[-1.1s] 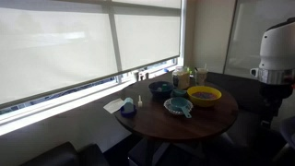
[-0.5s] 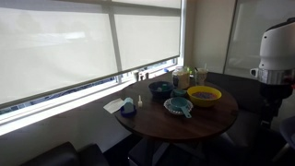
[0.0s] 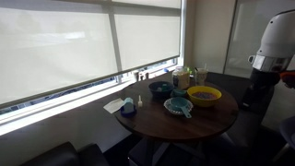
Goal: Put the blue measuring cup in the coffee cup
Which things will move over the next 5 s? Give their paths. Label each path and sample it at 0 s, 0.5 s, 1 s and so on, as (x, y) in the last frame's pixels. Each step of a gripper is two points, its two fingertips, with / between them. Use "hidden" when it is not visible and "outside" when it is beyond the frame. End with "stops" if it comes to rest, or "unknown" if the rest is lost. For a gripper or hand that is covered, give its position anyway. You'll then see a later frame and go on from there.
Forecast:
blue measuring cup: (180, 105) (180, 105) (180, 105) (180, 105) (179, 105) (177, 99) (184, 73) (193, 66) (195, 57) (195, 54) (200, 59)
gripper: (257, 104)/(246, 110) (221, 76)/(210, 78) (194, 80)/(186, 86) (188, 92)/(182, 100) (182, 99)/(178, 102) (178, 97)/(178, 97) (191, 69)/(190, 69) (200, 68)/(200, 68) (201, 54)/(201, 54) (201, 55)/(200, 54) (211, 60)/(210, 60)

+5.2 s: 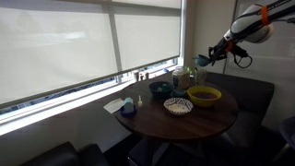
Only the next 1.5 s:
blue measuring cup: (202, 60) (200, 64) (199, 67) (201, 67)
gripper: (209, 63)/(208, 63) (206, 68)/(206, 68) (205, 69)/(204, 69) (208, 70)/(202, 68)

